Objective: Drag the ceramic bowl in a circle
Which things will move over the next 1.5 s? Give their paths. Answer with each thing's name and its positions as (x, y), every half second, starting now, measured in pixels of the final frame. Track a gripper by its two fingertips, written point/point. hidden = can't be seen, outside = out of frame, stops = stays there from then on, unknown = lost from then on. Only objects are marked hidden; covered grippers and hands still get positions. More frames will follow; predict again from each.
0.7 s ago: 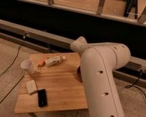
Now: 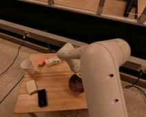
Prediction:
dark purple ceramic bowl: (78, 84) (64, 90) (59, 83) (55, 77)
robot gripper: (82, 79)/(84, 76) (68, 84)/(70, 82) (64, 78)/(66, 75) (59, 72)/(61, 69)

